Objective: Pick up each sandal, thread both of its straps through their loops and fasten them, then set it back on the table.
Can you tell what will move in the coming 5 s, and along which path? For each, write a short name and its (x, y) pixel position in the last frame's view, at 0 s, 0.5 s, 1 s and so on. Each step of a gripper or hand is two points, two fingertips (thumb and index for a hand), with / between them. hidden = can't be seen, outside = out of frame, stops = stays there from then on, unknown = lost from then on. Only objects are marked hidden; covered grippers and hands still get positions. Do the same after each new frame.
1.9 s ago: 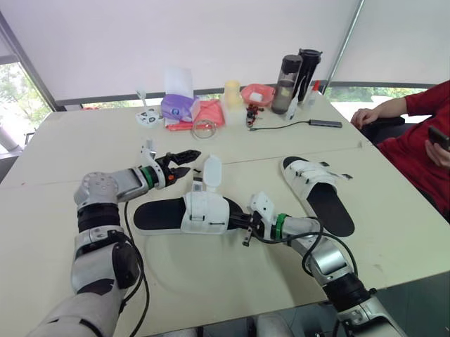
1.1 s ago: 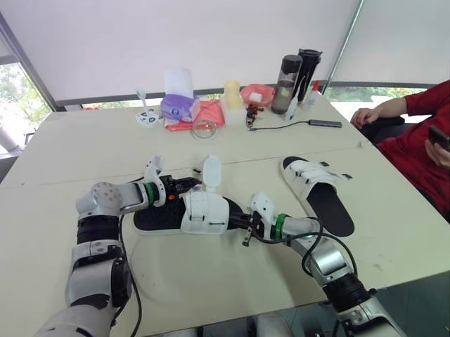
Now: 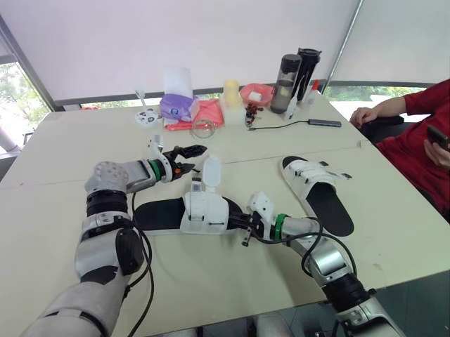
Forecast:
left gripper: (207, 148)/(195, 166) (213, 150)/(205, 171) (214, 154)/(210, 159) (215, 135)/(212, 139) (231, 171)/(227, 168) (217, 217)/(212, 223) (200, 180)/(204, 204) (199, 207)/(209, 221) (212, 225)/(219, 234) (225, 243)/(230, 246) (229, 235)/(232, 237)

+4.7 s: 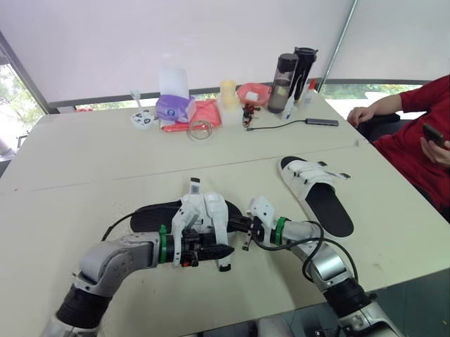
left gripper: (231, 248)/(235, 250) (227, 226)/(231, 228) (224, 204)/(227, 205) (220, 182)/(223, 183) (217, 192)/(220, 193) (217, 198)/(220, 199) (218, 203)/(220, 204) (216, 212)/(219, 214) (215, 210)/(219, 215) (208, 213)/(218, 231) (195, 223)/(203, 248)
hand on the right: (430, 141)/(421, 138) (428, 141)/(420, 137) (426, 140)/(418, 137) (425, 140)/(416, 136) (424, 140)/(416, 137) (424, 140)/(415, 137) (423, 140)/(415, 136) (423, 139)/(415, 136) (422, 139)/(414, 136) stops

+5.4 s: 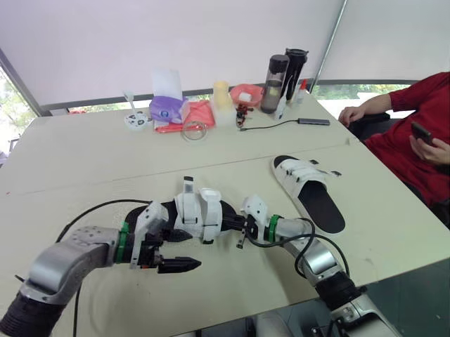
left gripper: (193, 237)/(202, 263) (204, 237)/(214, 263) (207, 240)/(213, 252) (210, 239)/(212, 242) (213, 228)/(215, 230) (216, 216)/(218, 219) (224, 186)/(228, 188) (205, 160)/(218, 170) (204, 166)/(215, 175) (210, 179)/(215, 184) (214, 185)/(216, 187)

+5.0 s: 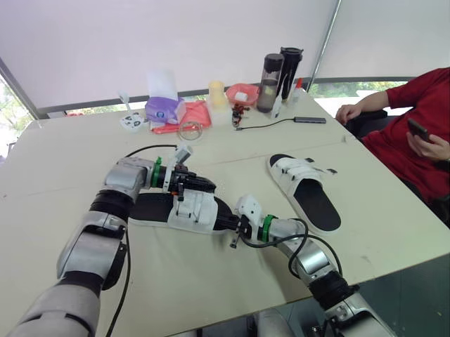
white and black sandal: (181, 211) (181, 210) (181, 210) (181, 210) (181, 210) (185, 209) (192, 207) (193, 207) (192, 184) (188, 174) (189, 178)
left gripper: (214, 185)/(216, 187) (217, 170)/(219, 173) (213, 173)/(214, 177) (211, 178)/(213, 182) (196, 168)/(206, 179) (172, 164)/(182, 173) (188, 194)/(195, 207) (199, 200)/(207, 207) (206, 178)/(213, 182) (202, 160)/(207, 162) (197, 158)/(206, 160)
right gripper: (217, 217)/(216, 223) (217, 217)/(216, 222) (217, 216)/(216, 222) (217, 217)/(216, 222) (218, 217)/(217, 222) (228, 218)/(227, 222) (257, 224)/(258, 226) (261, 225)/(262, 227) (263, 219)/(263, 221) (261, 209)/(262, 211) (260, 203)/(260, 206)
hand on the left: (347, 118)/(344, 124) (348, 118)/(344, 125) (348, 119)/(344, 125) (348, 119)/(344, 125) (349, 119)/(345, 125) (359, 116)/(355, 123) (373, 115)/(369, 121) stops
hand on the right: (415, 136)/(407, 133) (416, 136)/(408, 133) (415, 136)/(408, 134) (415, 137)/(407, 134) (416, 137)/(408, 134) (428, 136)/(421, 133) (446, 139)/(439, 136) (446, 139)/(438, 136) (444, 139)/(436, 136) stops

